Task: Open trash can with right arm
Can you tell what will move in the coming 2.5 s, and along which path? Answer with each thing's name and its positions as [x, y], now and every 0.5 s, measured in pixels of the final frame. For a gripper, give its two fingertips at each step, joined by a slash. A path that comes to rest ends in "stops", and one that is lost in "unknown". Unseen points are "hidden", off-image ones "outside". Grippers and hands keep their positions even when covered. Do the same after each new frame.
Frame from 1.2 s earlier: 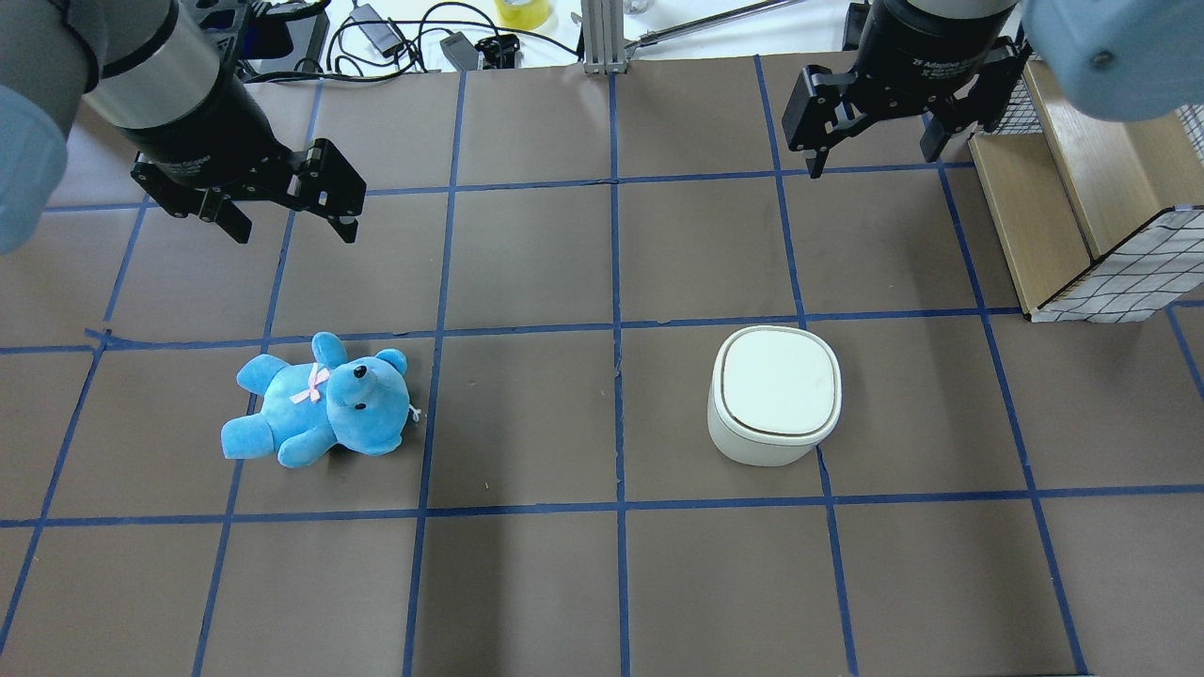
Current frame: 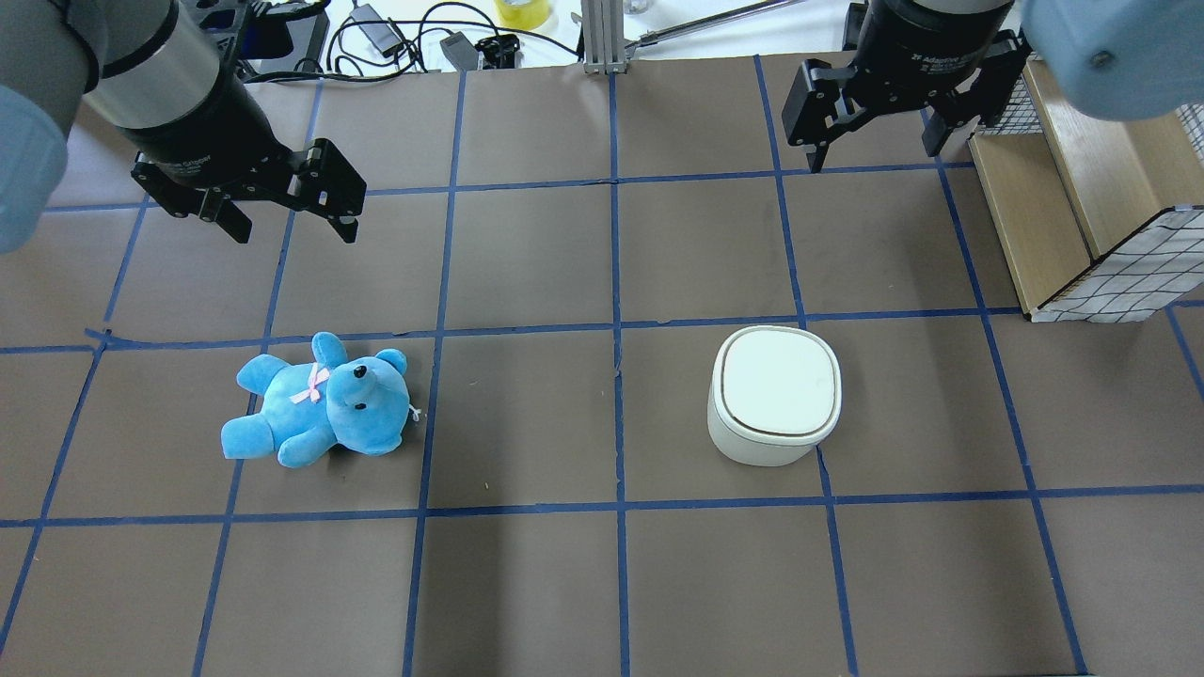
robot's right gripper: [819, 164]/[927, 149] [816, 181]/[919, 167] [805, 335]/[824, 332] [794, 380]/[794, 380] [793, 339]/[813, 336] [807, 206]/[910, 195]

